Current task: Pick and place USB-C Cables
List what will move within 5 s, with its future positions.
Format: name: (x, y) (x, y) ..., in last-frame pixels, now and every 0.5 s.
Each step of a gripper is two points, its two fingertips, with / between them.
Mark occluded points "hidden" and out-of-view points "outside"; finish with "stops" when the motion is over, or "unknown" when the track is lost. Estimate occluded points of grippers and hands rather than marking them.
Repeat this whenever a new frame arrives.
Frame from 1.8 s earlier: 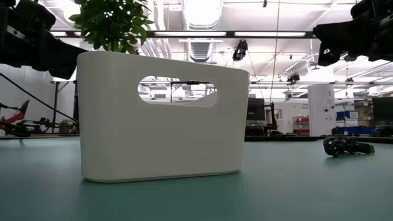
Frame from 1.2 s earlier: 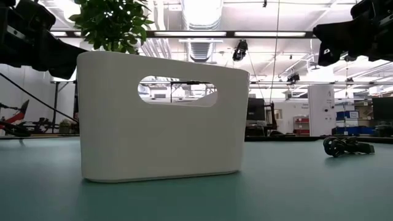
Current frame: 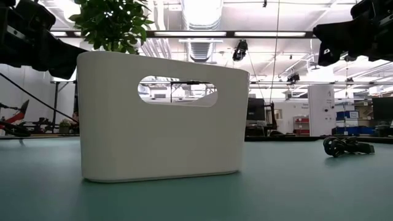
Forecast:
robot's left gripper: (94, 69)/(94, 69) (96, 54)/(96, 54) (95, 24)/(95, 24) (101, 38)/(101, 37) (119, 34)/(119, 34) (120, 61)/(120, 61) (91, 44)/(91, 44) outside outside outside outside
robot's right gripper: (317, 37)/(316, 38) (317, 37)/(316, 38) (317, 36)/(315, 37) (313, 37)/(312, 38) (312, 20)/(311, 21) outside outside outside stops

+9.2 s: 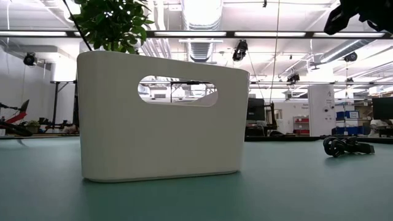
black-and-white braided cable: hidden hidden hidden (166, 23) (160, 42) (169, 48) (176, 57) (178, 61) (180, 65) (182, 69) hidden
robot's left gripper: outside outside (167, 8)/(166, 9) (169, 46)/(167, 47) (163, 67)/(161, 68) (169, 73)/(168, 74) (174, 82)/(171, 84) (177, 90)/(173, 92) (178, 91)/(175, 93) (179, 91)/(176, 94) (185, 88)/(174, 96)

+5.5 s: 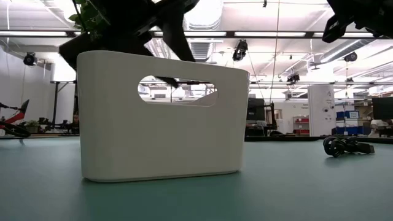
robot's left gripper: (192, 80)/(177, 92) (195, 21)/(189, 31) outside/(173, 3) outside outside outside stops
robot's right gripper: outside (314, 6)/(313, 7) (279, 45)/(279, 46) (241, 59)/(241, 59) (213, 78)/(213, 78) (209, 97)/(209, 97) (204, 103)/(205, 103) (193, 122)/(194, 121) (193, 135)/(195, 134) (193, 144)/(196, 142) (194, 144)/(195, 143)

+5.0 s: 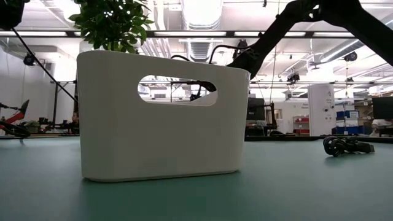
red braided cable: hidden hidden (185, 79) (182, 60) (178, 36) (179, 21) (173, 20) (159, 24) (147, 21) (147, 29) (180, 45)
robot's right gripper: (194, 144)/(195, 143) (190, 122)/(191, 122) (185, 77)/(185, 77) (183, 57)/(183, 58) (177, 36)/(178, 37) (179, 19)/(179, 20) (170, 25)/(171, 25) (159, 28)/(159, 29) (143, 17)/(144, 18) (137, 28)/(137, 29) (166, 55)/(167, 55)

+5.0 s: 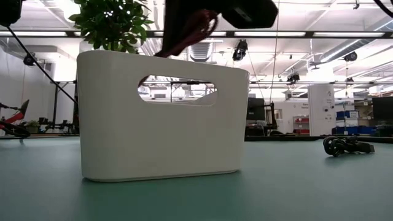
red braided cable: (180, 45) (176, 68) (180, 86) (183, 97) hidden hidden hidden hidden hidden hidden hidden
robot's left gripper: outside outside outside outside outside outside outside outside (145, 14)/(147, 11) (145, 10)/(147, 5) (144, 10)/(147, 5)
robot's right gripper: (166, 55)/(167, 55) (163, 77)/(164, 77) (167, 98)/(168, 99) (168, 109)/(169, 109) (164, 108)/(173, 111) (161, 62)/(169, 67) (208, 45)/(211, 49) (245, 35)/(245, 38) (313, 75)/(309, 77) (353, 96)/(344, 100) (356, 142)/(335, 140)

